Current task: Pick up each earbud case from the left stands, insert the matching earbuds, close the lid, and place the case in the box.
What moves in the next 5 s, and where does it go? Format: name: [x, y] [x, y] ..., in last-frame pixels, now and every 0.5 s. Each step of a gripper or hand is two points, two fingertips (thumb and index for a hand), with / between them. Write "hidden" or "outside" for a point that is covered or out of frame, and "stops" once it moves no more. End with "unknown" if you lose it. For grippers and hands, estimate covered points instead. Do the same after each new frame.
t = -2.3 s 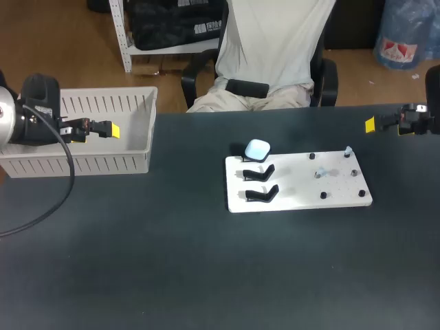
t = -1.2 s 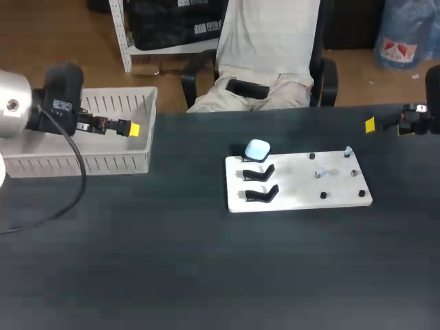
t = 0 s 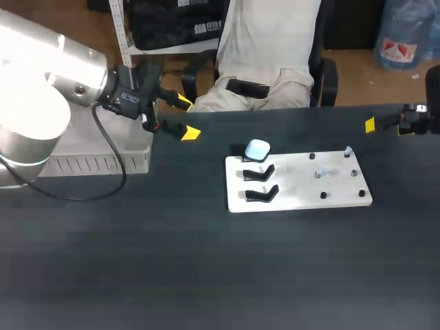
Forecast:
light blue earbud case: [257, 149] [257, 149] [257, 149] [257, 149] [257, 149] [257, 149] [257, 149] [257, 149] [257, 147] [256, 137] [256, 135]
robot's left gripper: [189, 107]/[196, 133] [215, 117]/[218, 142] [232, 134]/[233, 149] [243, 139]/[243, 156] [250, 142]/[251, 157] [253, 143]/[252, 157] [255, 145]/[255, 158] [255, 146]/[255, 158] [256, 148]/[256, 158] [254, 139]/[254, 146] [258, 138]/[258, 146]

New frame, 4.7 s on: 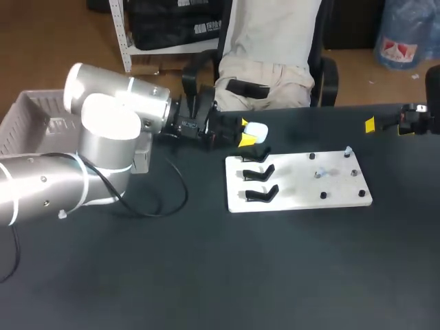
light blue earbud case: [255, 133] [257, 137] [259, 139] [260, 140] [267, 143] [272, 150] stops
robot's left gripper: [255, 131]/[255, 138] [259, 138]/[260, 146] [257, 137]/[258, 145] [257, 137]/[258, 144] [266, 141]/[267, 149] [271, 149]/[272, 157] stops
robot's right gripper: [369, 129]/[400, 131] [369, 129]/[400, 131] [369, 129]/[400, 131] [369, 129]/[400, 131] [365, 137]/[395, 135] [338, 157]/[368, 151] [310, 164]/[340, 157] [290, 164]/[320, 158] [281, 163]/[310, 157] [277, 163]/[307, 156] [279, 159]/[309, 153]

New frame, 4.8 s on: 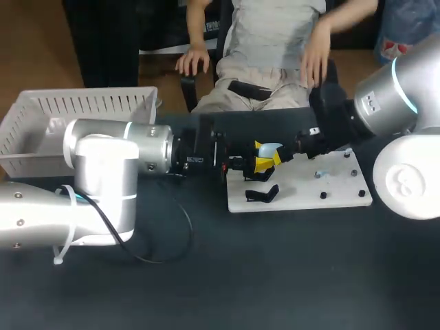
hand on the left: [206, 72]/[195, 74] [201, 85]/[192, 93] [203, 101]/[197, 110] [212, 111]/[206, 115] [220, 111]/[214, 118] [224, 111]/[219, 119] [223, 111]/[218, 119] outside outside outside outside
hand on the right: [303, 80]/[310, 87] outside [335, 105]/[344, 109] [346, 103]/[355, 105] outside outside outside outside outside outside outside
robot's right gripper: [278, 162]/[308, 156] [282, 147]/[313, 142] [322, 131]/[353, 121] [354, 133]/[391, 120] [344, 143]/[382, 130] [346, 148]/[367, 142] [345, 153]/[365, 148] [345, 152]/[361, 148] [345, 153]/[359, 150] [344, 154]/[356, 151] [346, 154]/[355, 151]

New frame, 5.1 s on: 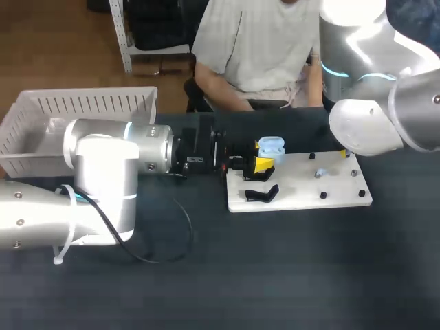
light blue earbud: [349, 151] [350, 144] [338, 136] [316, 145] [313, 151] [300, 140] [292, 142] [285, 141] [279, 140] stops
robot's right gripper: [347, 154]/[354, 152] [348, 147]/[354, 145] [340, 137]/[347, 136] [311, 148]/[319, 145] [309, 150]/[317, 147] [296, 143]/[304, 143] [291, 143]/[299, 145] [288, 137]/[295, 140] [279, 140]/[286, 143] stops

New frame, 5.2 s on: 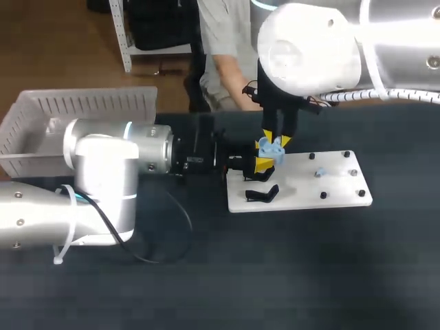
robot's right gripper: [277, 143]/[284, 145] [277, 143]/[284, 145] [276, 145]/[283, 148] [277, 146]/[284, 149] [277, 149]/[283, 151] [268, 147]/[285, 154] [284, 131]/[301, 138] [315, 147]/[337, 152] [329, 165]/[349, 167] [324, 168]/[343, 170] [321, 172]/[338, 174]

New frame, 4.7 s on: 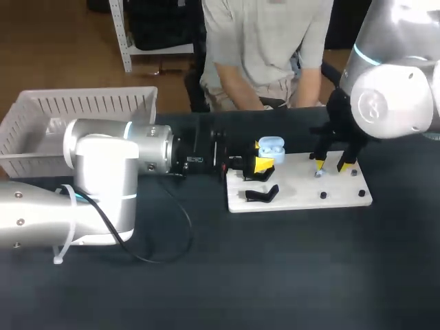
light blue earbud: [321, 172] [321, 172] [323, 163] [325, 155] [327, 146] [300, 129] [296, 131] [289, 135] [278, 139] [276, 142] [273, 145]
robot's right gripper: [322, 169]/[340, 171] [319, 173]/[335, 174] [320, 174]/[329, 176] [320, 168]/[327, 169] [325, 149]/[332, 150] [299, 132]/[307, 132] [294, 133]/[302, 133] [287, 137]/[295, 137] [276, 141]/[284, 139] [271, 146]/[278, 143] [270, 148]/[277, 145]

